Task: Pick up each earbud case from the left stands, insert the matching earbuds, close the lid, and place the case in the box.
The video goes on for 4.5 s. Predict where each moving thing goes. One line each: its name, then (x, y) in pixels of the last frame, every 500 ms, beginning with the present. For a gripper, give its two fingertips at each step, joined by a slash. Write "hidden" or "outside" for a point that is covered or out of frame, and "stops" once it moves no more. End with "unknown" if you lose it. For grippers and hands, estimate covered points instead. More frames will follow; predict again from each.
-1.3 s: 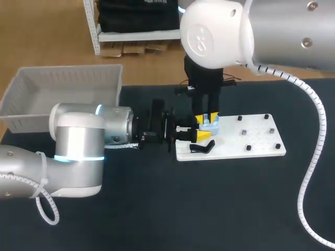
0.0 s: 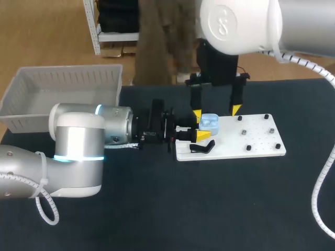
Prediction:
light blue earbud case: (209, 125) (209, 125) (209, 125) (209, 125) (209, 125) (209, 126) (206, 125) (203, 122) (147, 95) (105, 83)
robot's left gripper: (209, 126)/(210, 133) (209, 126)/(210, 133) (209, 127)/(210, 133) (209, 126)/(210, 133) (209, 126)/(210, 133) (209, 126)/(210, 133) (209, 126)/(210, 133) (202, 120)/(203, 126) (145, 89)/(147, 96) (82, 84)/(86, 88)
robot's right gripper: (202, 119)/(232, 116) (215, 123)/(245, 120) (215, 127)/(242, 126) (208, 120)/(238, 118) (213, 105)/(247, 108) (214, 117)/(247, 119) (215, 115)/(248, 118) (225, 96)/(259, 102) (232, 99)/(266, 106) (232, 99)/(266, 106)

